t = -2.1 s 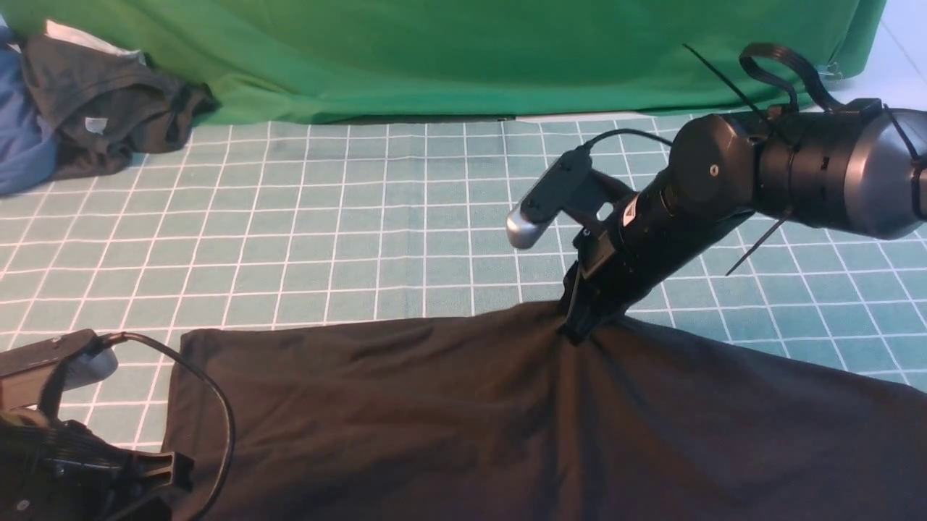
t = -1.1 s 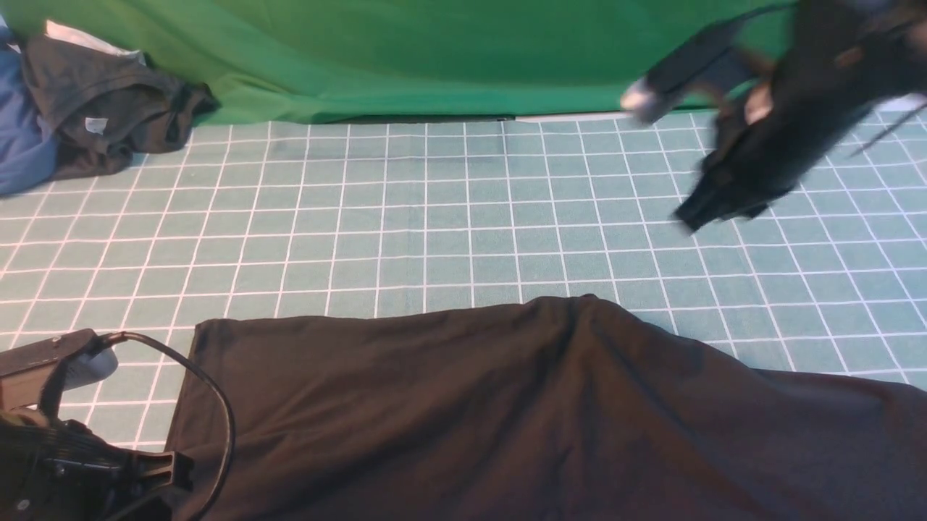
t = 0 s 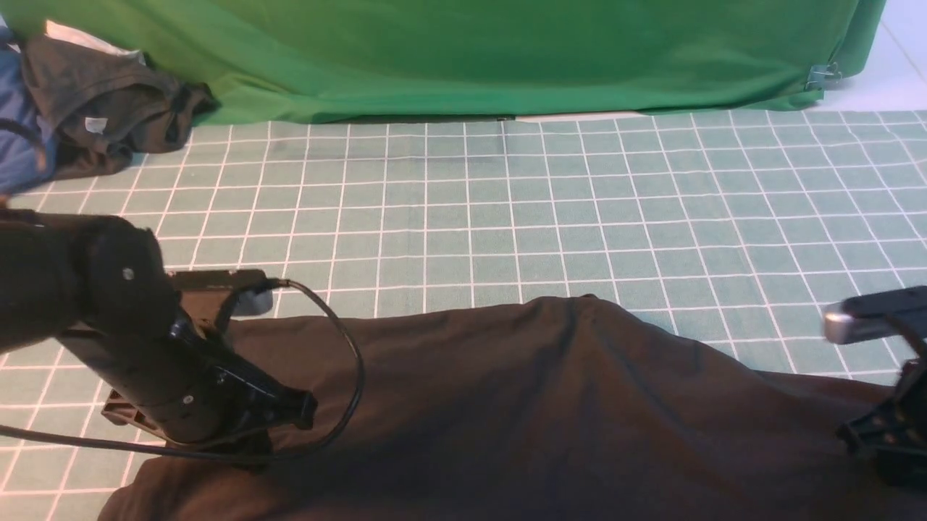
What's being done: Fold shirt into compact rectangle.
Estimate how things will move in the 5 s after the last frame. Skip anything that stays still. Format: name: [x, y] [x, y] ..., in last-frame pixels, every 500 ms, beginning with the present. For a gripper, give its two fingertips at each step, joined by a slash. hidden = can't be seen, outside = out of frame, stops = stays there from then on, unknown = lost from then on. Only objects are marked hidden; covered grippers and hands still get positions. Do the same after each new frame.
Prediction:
dark shirt: [524, 420] [524, 420] [524, 420] [524, 420] [524, 420] [524, 420] [524, 420] [548, 418] [591, 416] [554, 418] [498, 421]
robot's left gripper: [261, 456]/[262, 456] [246, 438]/[248, 438] [458, 351]/[460, 351] [558, 374]/[559, 374] [506, 339]/[507, 340] [364, 240]/[365, 241] [289, 396]/[290, 397] [287, 390]/[288, 390] [216, 401]/[218, 402] [41, 398]/[43, 398] [58, 384]/[60, 384]
robot's right gripper: [891, 480]/[893, 480] outside [907, 421]/[924, 418] [887, 419]/[905, 415] [891, 424]/[910, 420] outside outside outside outside [768, 265]/[775, 263] [475, 344]/[482, 342]

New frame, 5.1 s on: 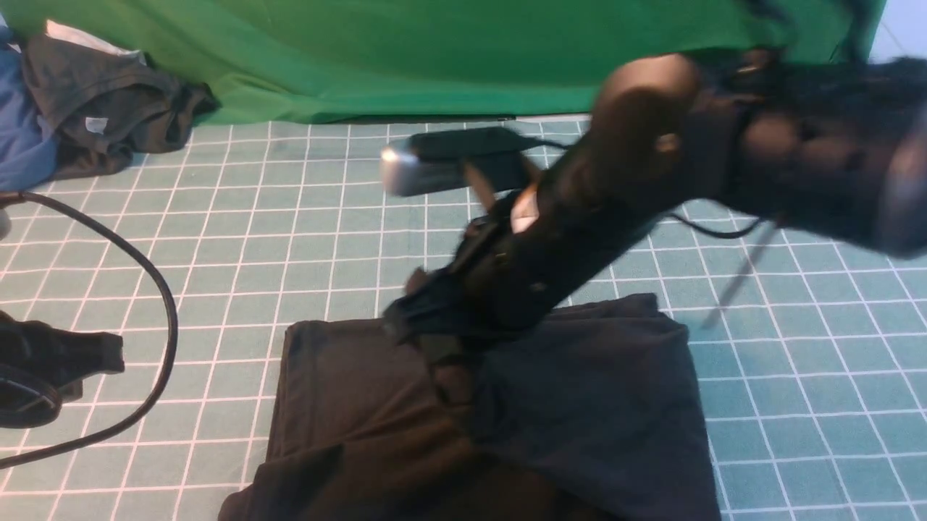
dark shirt: [487, 421] [477, 421] [467, 420] [461, 420] [461, 420] [460, 420] [458, 420] [456, 420] stops
robot's left gripper: [60, 383]/[61, 382] [60, 382]/[62, 382] [67, 382]/[69, 381] [293, 377]/[294, 377] [322, 496]/[323, 496] [287, 504]/[288, 504] [234, 325]/[236, 325] [258, 333]/[308, 337] [292, 340]/[308, 343] [305, 316]/[308, 317] [305, 303]/[307, 303]
robot's right gripper: [436, 354]/[443, 351] [289, 434]/[300, 428] [292, 457]/[337, 418] [635, 264]/[636, 263] [595, 358]/[596, 358] [630, 345]/[631, 345] [639, 287]/[640, 287] [630, 272]/[633, 270] [623, 264]/[628, 262] [645, 282]/[673, 274] [598, 333]/[641, 325]

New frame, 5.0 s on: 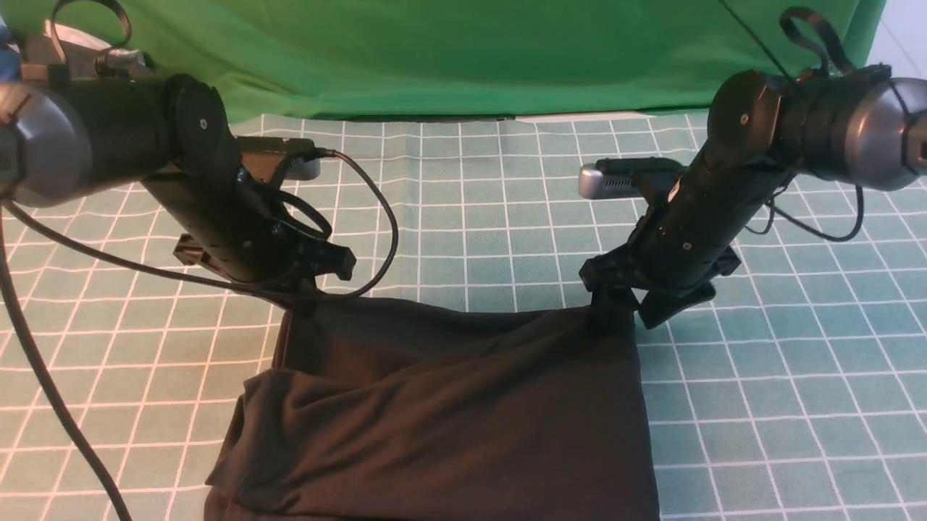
dark shirt: [450, 415] [455, 399] [461, 343] stops
robot's left gripper: [305, 303]/[307, 303] [313, 281]/[315, 282] [313, 234]/[316, 234] [273, 232]/[320, 236] [164, 89]/[166, 89] [38, 301]/[40, 302] [54, 293]/[56, 293] [45, 280]/[47, 280] [19, 289]/[21, 289] [48, 433]/[50, 433] [52, 439]/[54, 439]
robot's right gripper: [598, 333]/[641, 325] [601, 293]/[606, 292] [609, 240]/[615, 239] [630, 209]/[662, 195] outside outside outside outside outside outside outside

